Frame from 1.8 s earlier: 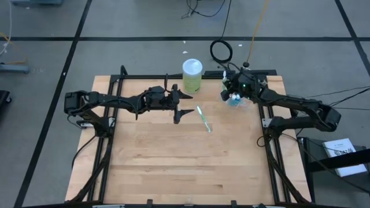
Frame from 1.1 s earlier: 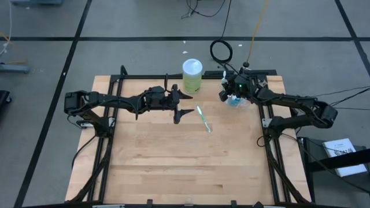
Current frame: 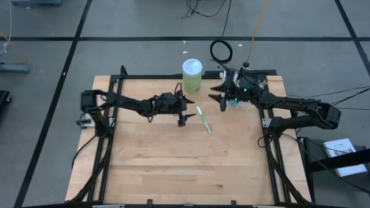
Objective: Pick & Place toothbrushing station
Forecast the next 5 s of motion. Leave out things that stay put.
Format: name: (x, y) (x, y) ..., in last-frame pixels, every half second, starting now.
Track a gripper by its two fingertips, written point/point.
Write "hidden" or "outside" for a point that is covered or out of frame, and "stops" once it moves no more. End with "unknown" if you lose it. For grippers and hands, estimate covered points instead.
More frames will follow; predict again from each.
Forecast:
green and white toothbrush: (203, 119) (203, 119) (203, 121) (198, 130) (196, 133) stops
robot's left gripper: (194, 103)/(195, 114) (204, 114)/(203, 124) (198, 117)/(197, 126) (193, 128)/(191, 136) (192, 117)/(190, 127) (188, 123)/(185, 131) (190, 122)/(187, 131) (190, 126)/(186, 135) (190, 125)/(187, 134) (188, 128)/(185, 138) (186, 130)/(185, 137)
robot's right gripper: (209, 93)/(211, 87) (208, 101)/(209, 95) (208, 102)/(209, 96) (208, 102)/(210, 96) (208, 102)/(210, 97) (208, 103)/(210, 97) (209, 103)/(210, 97) (209, 103)/(210, 98) (209, 102)/(211, 96) (213, 98)/(214, 93) (213, 99)/(214, 93)

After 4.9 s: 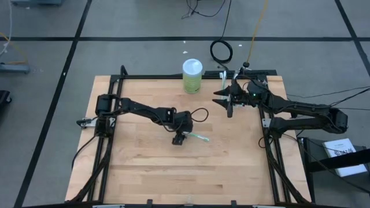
green and white toothbrush: (194, 135) (198, 128) (199, 117) (193, 96) (195, 97) (196, 99) (197, 99) (197, 100) (202, 95) (212, 88) (232, 84)
robot's left gripper: (186, 129)/(185, 138) (185, 132)/(185, 133) (191, 119)/(191, 120) (190, 99)/(190, 100) (190, 99)/(190, 100) (192, 103)/(192, 104) (192, 102)/(192, 103) (192, 102)/(192, 103) (192, 99)/(193, 105) (194, 99)/(195, 110) (193, 99)/(194, 110)
robot's right gripper: (213, 100)/(214, 94) (213, 96)/(214, 90) (219, 86)/(222, 81) (204, 97)/(205, 91) (198, 99)/(200, 89) (195, 101)/(195, 93) (194, 100)/(194, 96) (194, 98)/(194, 98) (194, 96)/(194, 96) (210, 82)/(210, 82) (225, 79)/(225, 79)

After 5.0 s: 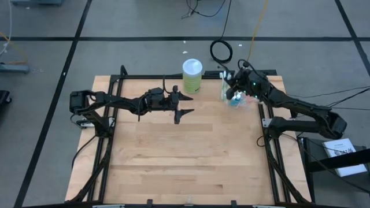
green and white toothbrush: (232, 84) (230, 86) (228, 87) (226, 88) (224, 87) stops
robot's left gripper: (193, 99)/(194, 110) (193, 100)/(194, 110) (193, 100)/(194, 110) (193, 100)/(194, 110) (193, 100)/(194, 110) (193, 100)/(194, 110) (165, 86)/(168, 96) (140, 92)/(144, 101) (135, 95)/(139, 103) (138, 100)/(141, 108) (141, 103)/(144, 112)
robot's right gripper: (225, 79)/(225, 79) (225, 82)/(226, 81) (225, 86)/(225, 86) (225, 87)/(225, 87) (223, 86)/(227, 84) (221, 76)/(226, 72) (227, 84)/(231, 79) (245, 93)/(248, 87) (244, 97)/(247, 91) (239, 108)/(239, 101) (237, 120)/(235, 112)

